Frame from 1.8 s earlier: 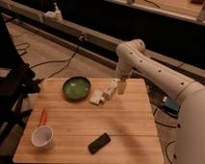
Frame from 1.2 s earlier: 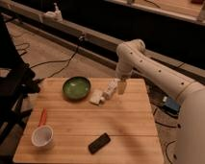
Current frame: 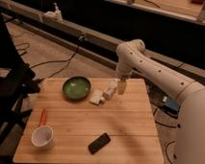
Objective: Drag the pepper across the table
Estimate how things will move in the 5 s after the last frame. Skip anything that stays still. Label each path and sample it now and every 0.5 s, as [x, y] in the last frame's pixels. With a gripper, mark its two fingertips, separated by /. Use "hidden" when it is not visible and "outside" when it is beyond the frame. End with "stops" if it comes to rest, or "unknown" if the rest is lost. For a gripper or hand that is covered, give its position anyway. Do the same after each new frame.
robot's right gripper: [121, 94]/[118, 77] [121, 97]/[113, 80] [115, 97]/[100, 85] [111, 98]/[95, 88] [106, 96]/[90, 85] [94, 93]/[77, 83] [78, 95]/[59, 89] [68, 98]/[47, 95] [68, 99]/[47, 95] [62, 103]/[41, 98] [58, 111]/[37, 105]

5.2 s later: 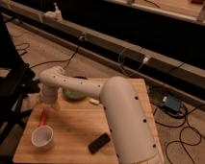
red chili pepper: [43, 118] [43, 118] [42, 118] [42, 119] [41, 119] [43, 117] [47, 119] [55, 121] [64, 122] [73, 124] [82, 124]
robot's right gripper: [57, 114]/[36, 108] [57, 117]/[36, 112] [56, 118]/[36, 112] [48, 117]/[41, 115] [46, 116]/[44, 115] [48, 113]/[47, 112] [52, 116]/[51, 115] [60, 117]/[59, 117] [69, 118]/[67, 118] [78, 119]/[77, 119] [87, 121]/[86, 120]

